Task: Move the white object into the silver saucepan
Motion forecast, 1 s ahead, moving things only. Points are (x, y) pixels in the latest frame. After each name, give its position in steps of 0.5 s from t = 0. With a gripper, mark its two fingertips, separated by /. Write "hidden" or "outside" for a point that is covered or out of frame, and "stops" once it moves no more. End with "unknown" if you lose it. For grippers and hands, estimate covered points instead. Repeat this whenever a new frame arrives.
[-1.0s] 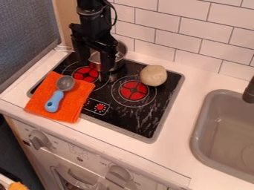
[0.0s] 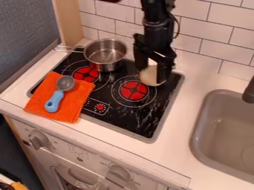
off-white round potato: (153, 75) (154, 77) (145, 59)
black robot gripper: (141, 70)/(161, 83) (144, 78)/(162, 89) (136, 60)/(154, 70)

